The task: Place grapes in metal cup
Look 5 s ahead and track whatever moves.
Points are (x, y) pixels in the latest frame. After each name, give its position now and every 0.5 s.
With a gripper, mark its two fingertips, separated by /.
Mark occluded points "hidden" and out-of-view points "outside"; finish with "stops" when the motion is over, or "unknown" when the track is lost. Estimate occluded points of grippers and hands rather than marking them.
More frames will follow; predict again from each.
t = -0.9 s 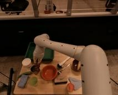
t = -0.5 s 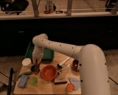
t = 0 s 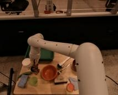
robot's right gripper: (34, 65)/(33, 65) (32, 66)/(31, 66) (35, 67)/(29, 66) (40, 66)/(26, 66) (40, 66)/(26, 66) (40, 66)/(26, 66) (40, 66)/(26, 66) (41, 66)/(26, 66) (41, 65)/(27, 65) stops

